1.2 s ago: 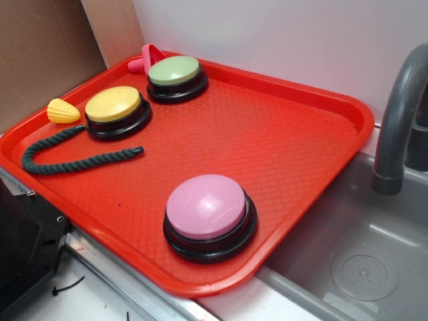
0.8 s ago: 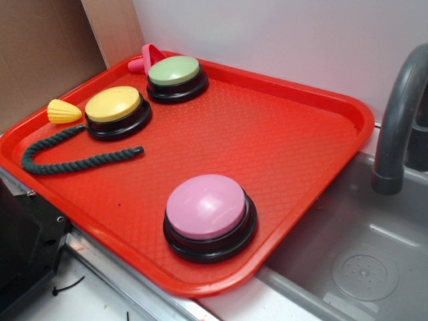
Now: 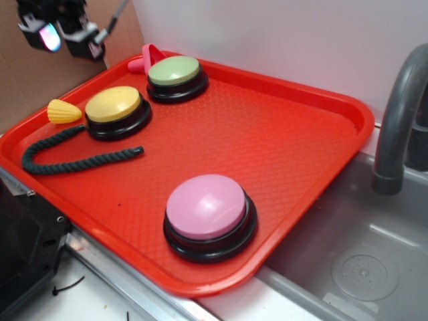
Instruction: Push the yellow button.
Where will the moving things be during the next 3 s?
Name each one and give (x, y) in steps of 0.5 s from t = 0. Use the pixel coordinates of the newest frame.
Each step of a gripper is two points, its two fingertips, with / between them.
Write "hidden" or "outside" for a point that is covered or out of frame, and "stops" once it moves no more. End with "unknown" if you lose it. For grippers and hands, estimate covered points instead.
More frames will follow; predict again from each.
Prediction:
robot's right gripper: (56, 49)/(93, 56) (101, 90)/(130, 106) (99, 93)/(127, 108) (77, 62)/(108, 75) (71, 48)/(102, 64) (69, 36)/(100, 50) (62, 26)/(94, 39)

